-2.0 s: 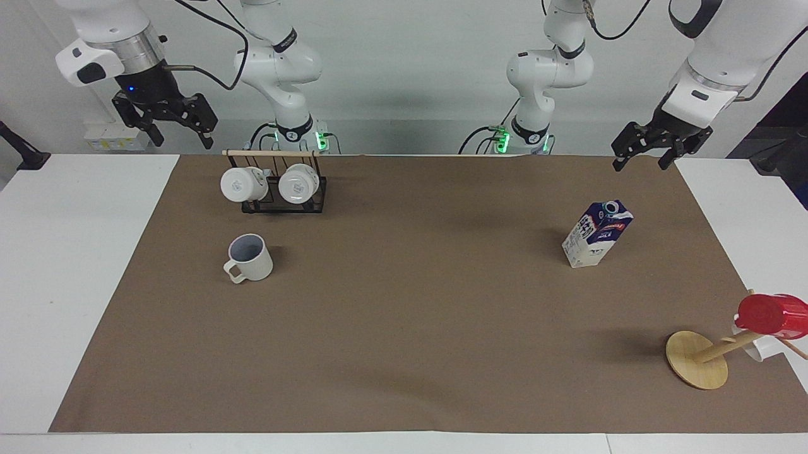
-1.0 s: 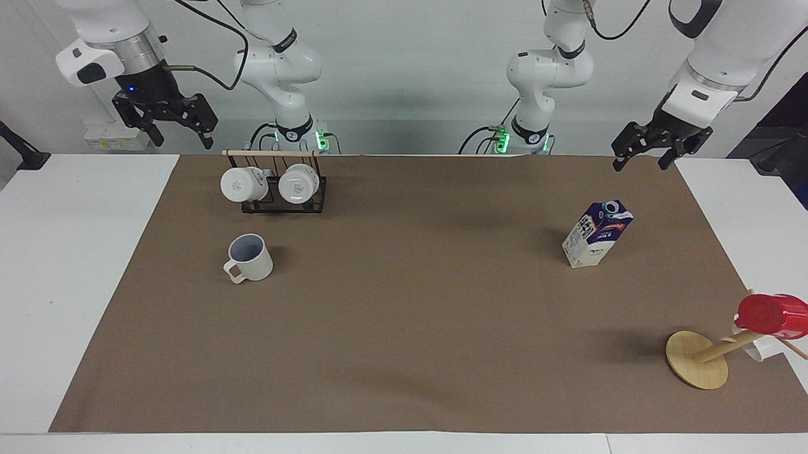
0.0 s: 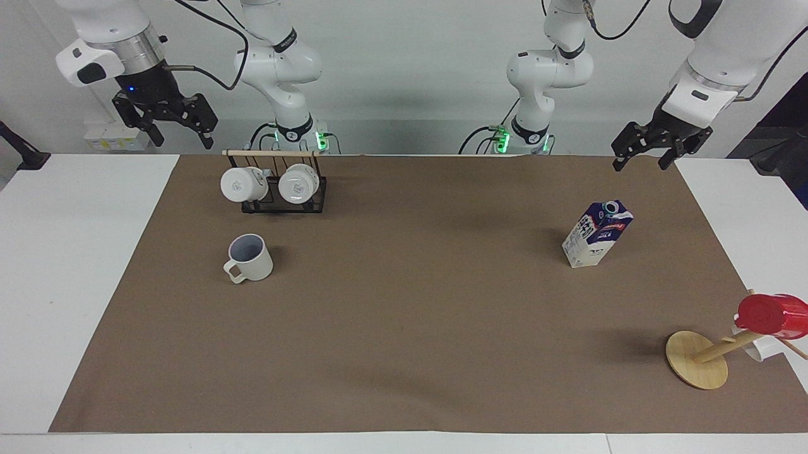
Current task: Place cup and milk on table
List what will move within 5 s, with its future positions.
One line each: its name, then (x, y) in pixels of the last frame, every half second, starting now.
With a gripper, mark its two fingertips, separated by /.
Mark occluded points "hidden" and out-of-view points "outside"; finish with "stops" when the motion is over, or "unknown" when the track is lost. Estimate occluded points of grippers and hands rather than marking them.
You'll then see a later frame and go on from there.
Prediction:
robot's right gripper: (161, 143)/(208, 146) (161, 145)/(208, 148) (161, 146)/(208, 148) (162, 146)/(208, 149) (160, 150)/(207, 153) (161, 149)/(207, 152) (163, 149)/(209, 153) (163, 148)/(209, 151) (164, 148)/(210, 152) (164, 148)/(210, 152) (187, 165)/(232, 167)

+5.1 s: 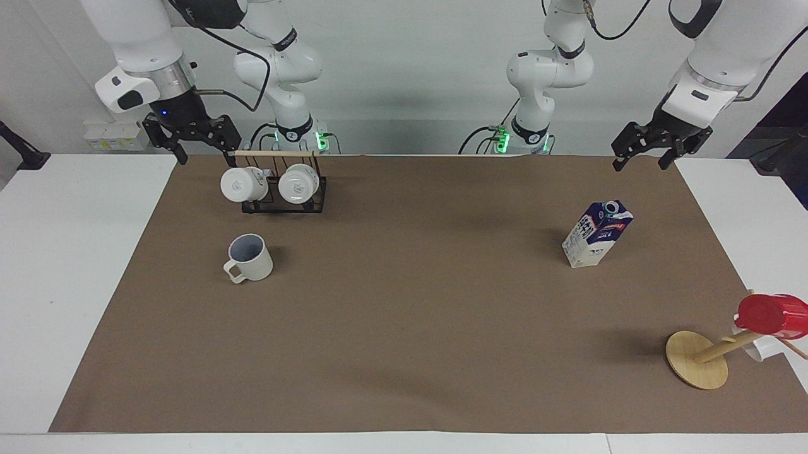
white mug with dark interior: (250, 257) (250, 257) (250, 257) (250, 257) (250, 257) (248, 261) (244, 263) (258, 253) (285, 247) (349, 241) (387, 244)
robot's right gripper: (189, 170)/(234, 172) (222, 204)/(263, 202) (239, 237)/(277, 229) (245, 253)/(280, 241) (250, 258)/(278, 248) (263, 257)/(266, 256) (262, 261)/(263, 261) (272, 250)/(273, 250) (323, 239)/(325, 239) (368, 240)/(370, 239) (405, 239)/(407, 239)

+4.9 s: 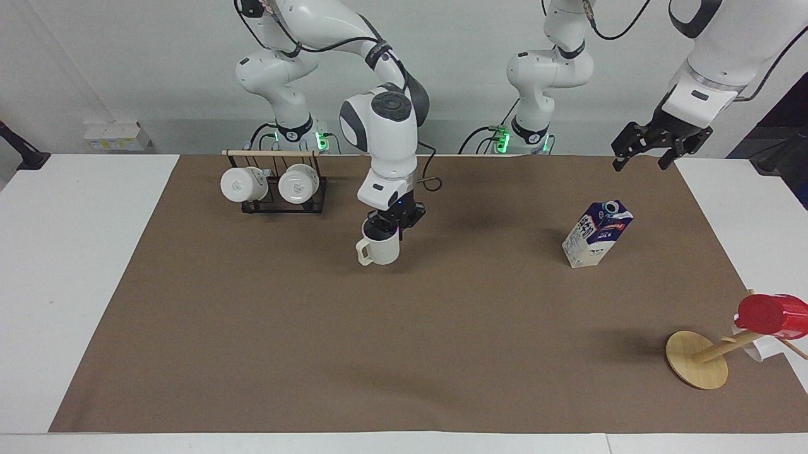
white mug with dark interior: (380, 242) (402, 247) stops
blue and white milk carton: (596, 233) (596, 233) (596, 233) (596, 233) (596, 233) (596, 233) (596, 233) (596, 233) (591, 233) (577, 230) (519, 221)
robot's left gripper: (619, 168)/(661, 166) (620, 165)/(662, 163) (624, 165)/(665, 163) (602, 182)/(639, 180) (601, 198)/(637, 195) (597, 214)/(632, 211) (600, 217)/(625, 215) (602, 217)/(622, 216) (604, 217)/(623, 216) (597, 213)/(617, 211) (516, 201)/(536, 200)
robot's right gripper: (395, 239)/(396, 238) (416, 245)/(418, 244) (420, 247)/(421, 247) (412, 249)/(427, 245) (410, 245)/(444, 236) (383, 214)/(422, 207) (315, 205)/(357, 200) (238, 200)/(280, 198) (193, 178)/(239, 179) (160, 143)/(210, 146) (164, 141)/(213, 143)

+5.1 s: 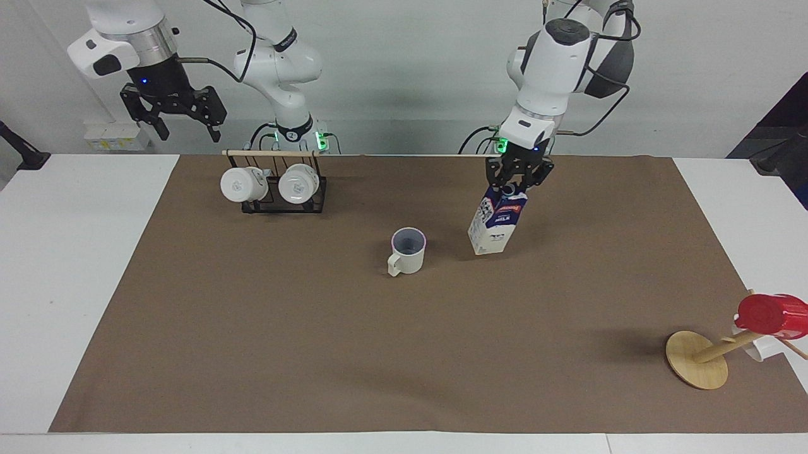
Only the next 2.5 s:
blue and white milk carton: (497, 218) (479, 231) (476, 234) stops
robot's left gripper: (494, 198)/(514, 198) (477, 215)/(497, 214) (468, 221)/(492, 219) (465, 213)/(502, 210) (513, 189)/(553, 187) (587, 164)/(628, 163)

